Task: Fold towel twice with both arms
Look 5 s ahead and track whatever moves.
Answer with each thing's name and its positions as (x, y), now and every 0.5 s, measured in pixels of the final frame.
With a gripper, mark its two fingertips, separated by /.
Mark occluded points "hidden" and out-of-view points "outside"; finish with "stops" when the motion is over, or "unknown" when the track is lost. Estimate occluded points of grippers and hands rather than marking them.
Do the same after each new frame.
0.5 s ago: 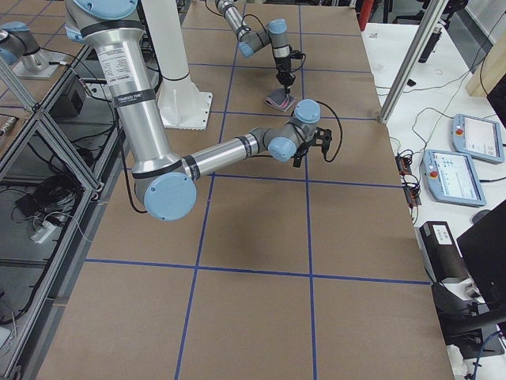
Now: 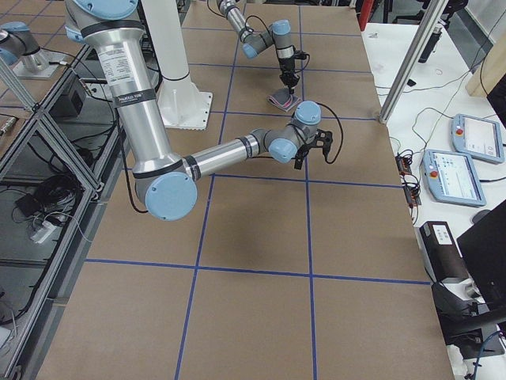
robot's left gripper: (290, 93)/(291, 93) (293, 93)/(301, 95) (298, 93)/(311, 94) (298, 94)/(311, 96) (297, 95)/(309, 97) (298, 94)/(311, 96) (311, 76)/(323, 78) (322, 45)/(329, 49) (323, 19)/(324, 26) (313, 1)/(308, 8) (295, 2)/(291, 9)
robot's right gripper: (301, 147)/(298, 166) (301, 148)/(298, 166) (301, 148)/(297, 166) (301, 148)/(297, 167) (301, 149)/(297, 168) (301, 148)/(298, 167) (308, 150)/(304, 168) (315, 162)/(312, 182) (325, 209)/(327, 230) (326, 232)/(326, 257) (312, 228)/(307, 255)

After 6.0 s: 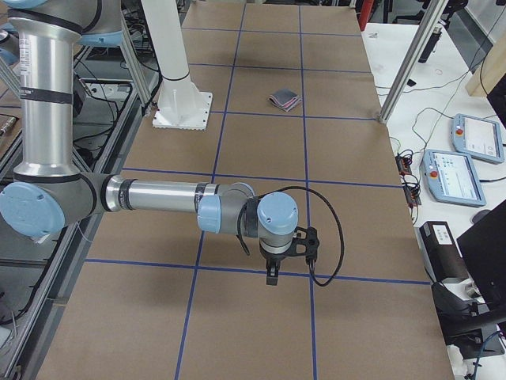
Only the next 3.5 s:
robot's right gripper: (275, 246)/(273, 276) (266, 253)/(264, 283) (262, 256)/(263, 286) (271, 232)/(271, 260) (274, 225)/(274, 253) (274, 229)/(273, 257) stops

